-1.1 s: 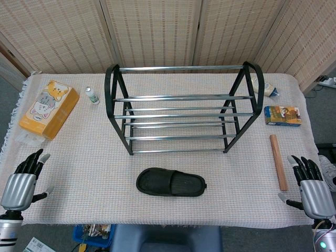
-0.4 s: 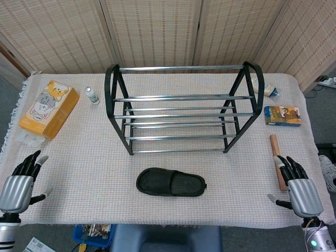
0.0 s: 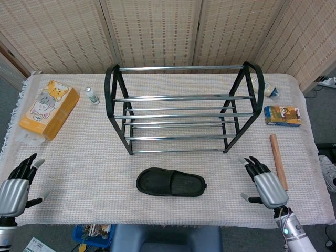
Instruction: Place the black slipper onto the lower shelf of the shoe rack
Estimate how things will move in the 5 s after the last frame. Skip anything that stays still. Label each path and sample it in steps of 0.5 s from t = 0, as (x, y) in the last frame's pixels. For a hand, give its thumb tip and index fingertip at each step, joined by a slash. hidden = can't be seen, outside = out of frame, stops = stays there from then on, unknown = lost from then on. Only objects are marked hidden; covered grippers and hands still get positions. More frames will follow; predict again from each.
black slipper: (170, 182) (170, 182) (170, 182) (170, 182) (166, 180) (167, 175) (172, 165) (176, 151) (173, 141) (172, 137) (175, 137)
left robot hand: (49, 192)/(44, 160) (46, 197)/(41, 165) (47, 197)/(43, 165) (45, 198)/(41, 166) (45, 199)/(41, 167) (45, 199)/(42, 167) (47, 198)/(44, 167) (50, 198)/(46, 167) stops
right robot hand: (241, 194)/(239, 158) (204, 198)/(193, 163) (190, 199)/(176, 166) (187, 200)/(173, 167) (182, 194)/(170, 166) (184, 191)/(174, 163) (191, 184)/(184, 154) (193, 170)/(188, 142) (187, 160)/(184, 133) (186, 157)/(183, 126) (187, 159)/(186, 126)

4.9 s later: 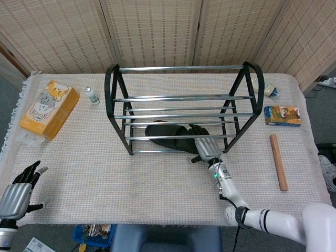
black slipper: (175, 137) (175, 137) (175, 137) (173, 135) (170, 134) (169, 134) stops
left robot hand: (50, 198)/(48, 167) (50, 198)/(47, 168) (50, 199)/(48, 169) (51, 199)/(49, 169) (51, 198)/(49, 169) (50, 199)/(48, 169) (50, 200)/(48, 170) (51, 200)/(49, 169) (49, 199)/(47, 169) (48, 198)/(45, 167) (49, 193)/(42, 163)
right robot hand: (186, 159)/(185, 125) (191, 161)/(188, 129) (192, 159)/(189, 129) (190, 162)/(187, 134) (186, 168)/(181, 140) (179, 172)/(172, 144) (181, 172)/(174, 143) (184, 172)/(176, 144) (180, 175)/(171, 148) (205, 178)/(197, 148) (251, 187)/(254, 154)

